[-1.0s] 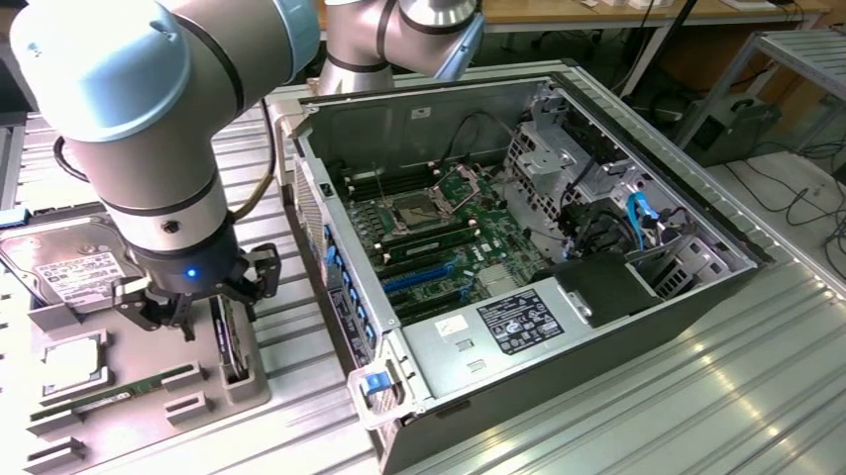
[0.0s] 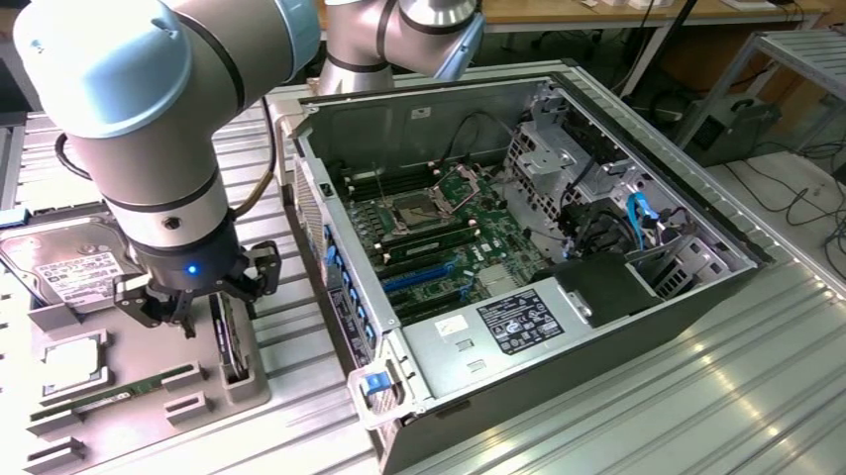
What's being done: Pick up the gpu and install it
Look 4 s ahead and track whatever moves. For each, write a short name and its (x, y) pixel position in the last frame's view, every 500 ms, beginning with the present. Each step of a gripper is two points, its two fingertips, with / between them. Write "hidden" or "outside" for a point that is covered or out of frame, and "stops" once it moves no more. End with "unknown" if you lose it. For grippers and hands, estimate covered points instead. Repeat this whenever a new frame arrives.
gripper: (249, 313)/(195, 329) (249, 313)/(195, 329) (243, 316)/(203, 328) (244, 317)/(204, 329) (240, 320)/(209, 330) (237, 321)/(213, 329) stops

